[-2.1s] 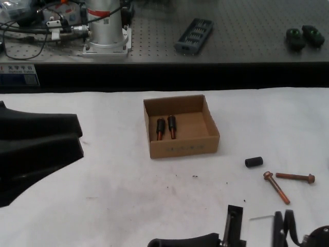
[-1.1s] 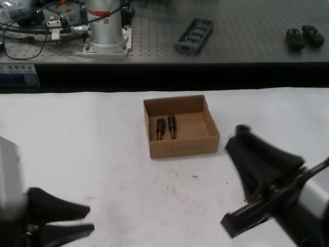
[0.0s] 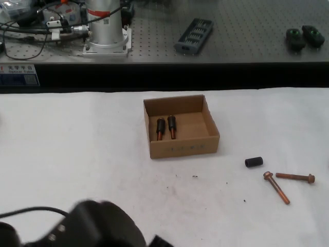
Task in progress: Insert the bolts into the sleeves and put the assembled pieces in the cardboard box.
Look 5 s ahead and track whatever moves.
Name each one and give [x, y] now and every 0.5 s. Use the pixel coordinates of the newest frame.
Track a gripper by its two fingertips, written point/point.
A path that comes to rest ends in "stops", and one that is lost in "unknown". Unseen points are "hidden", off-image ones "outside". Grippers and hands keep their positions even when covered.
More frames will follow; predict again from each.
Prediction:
copper hex bolt: hidden hidden [186, 239] [213, 203] [213, 203] hidden hidden [213, 203] hidden hidden hidden
left gripper: outside outside outside outside [193, 201]/[166, 219] [207, 195]/[186, 216] [220, 194]/[200, 214] [221, 193]/[200, 215] [216, 191]/[200, 213] [219, 196]/[206, 204] [191, 196]/[187, 200]

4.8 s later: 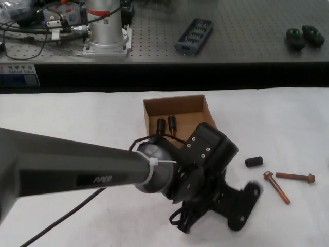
copper hex bolt: hidden hidden [83, 195] [79, 204] [73, 215] [68, 226] [68, 226] [68, 226] [69, 225] [71, 224] [73, 223]
left gripper: [215, 197]/[210, 201] [154, 195]/[152, 200] [93, 192]/[95, 200] [75, 187]/[73, 201] [68, 181]/[59, 202] [62, 175]/[45, 203] [79, 200]/[52, 222] [84, 205]/[57, 228] [83, 209]/[57, 231] [82, 215]/[57, 233] [81, 221]/[56, 236]

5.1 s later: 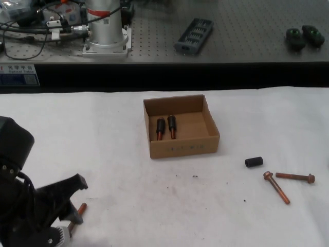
copper hex bolt: [73, 222] hidden hidden hidden [80, 237] [81, 237] [82, 235] [97, 218] [133, 178] [136, 135] [137, 130]
black cylindrical sleeve: hidden hidden hidden hidden hidden hidden hidden hidden [275, 185] [212, 189] [166, 173]
left gripper: [81, 222]/[56, 236] [85, 229]/[61, 240] [88, 236]/[66, 245] [89, 240]/[75, 246] [85, 236]/[79, 241] [85, 236]/[80, 242] [86, 235]/[81, 240] [102, 215]/[98, 221] [141, 168]/[139, 175] [143, 120]/[142, 129] [143, 116]/[142, 125]
right gripper: outside outside outside outside outside outside outside outside [271, 187]/[262, 199] [210, 190]/[203, 202] [163, 173]/[157, 185]

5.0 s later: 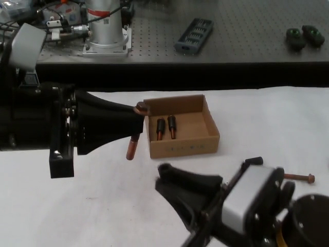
copper hex bolt: [137, 130] [145, 114] [131, 105] [134, 113] [136, 116] [137, 132] [137, 156] [140, 161] [144, 166] [164, 155] [198, 89]
black cylindrical sleeve: [166, 173] [154, 167] [151, 164] [144, 161] [141, 161] [141, 161] [139, 164] [141, 163] [143, 163] [162, 149] [197, 84]
left gripper: [143, 116]/[142, 125] [150, 101]/[149, 110] [132, 94]/[134, 102] [134, 101]/[136, 109] [136, 104]/[137, 111] [138, 119]/[139, 127] [139, 144]/[140, 153] [136, 141]/[140, 166] [132, 137]/[140, 180] [126, 138]/[131, 185] [93, 152]/[97, 173]
right gripper: [163, 173]/[157, 185] [152, 167]/[146, 180] [148, 164]/[141, 177] [141, 161]/[134, 175] [138, 162]/[131, 175] [139, 162]/[131, 175] [137, 164]/[129, 179] [139, 163]/[132, 177] [141, 162]/[134, 175] [160, 147]/[153, 157] [194, 82]/[189, 91]

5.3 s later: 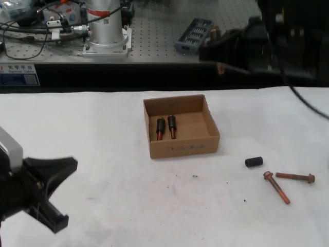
copper hex bolt: [218, 50] [199, 81] [192, 109] [196, 122] [191, 127] stops
black cylindrical sleeve: [217, 45] [198, 77] [191, 105] [195, 118] [188, 123] stops
left gripper: [74, 161]/[76, 166] [79, 171]/[81, 177] [79, 170]/[81, 176] [79, 170]/[81, 176] [79, 170]/[81, 176] [79, 178]/[81, 183] [96, 190]/[98, 196] [106, 200]/[107, 206] [114, 209]/[115, 215] stops
right gripper: [215, 44]/[210, 52] [196, 75]/[193, 82] [189, 103]/[187, 110] [191, 106]/[189, 116] [181, 73]/[178, 92] [235, 52]/[230, 70] [313, 130]/[316, 146] [309, 154]/[309, 170] [303, 171]/[301, 187] [295, 162]/[292, 176] [299, 169]/[298, 180]

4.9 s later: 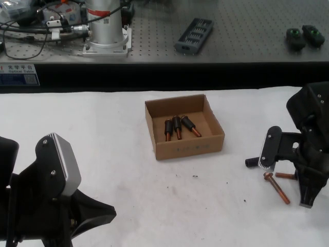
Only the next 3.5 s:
copper hex bolt: [296, 177] [296, 177] [296, 167] [236, 158] [209, 190] [205, 209] [200, 212] [199, 213]
right gripper: [300, 168]/[298, 180] [298, 172]/[296, 180] [299, 164]/[295, 169] [233, 152]/[231, 159] [205, 185]/[204, 192] [201, 204]/[200, 211] [187, 195]/[181, 210] [203, 164]/[196, 180]

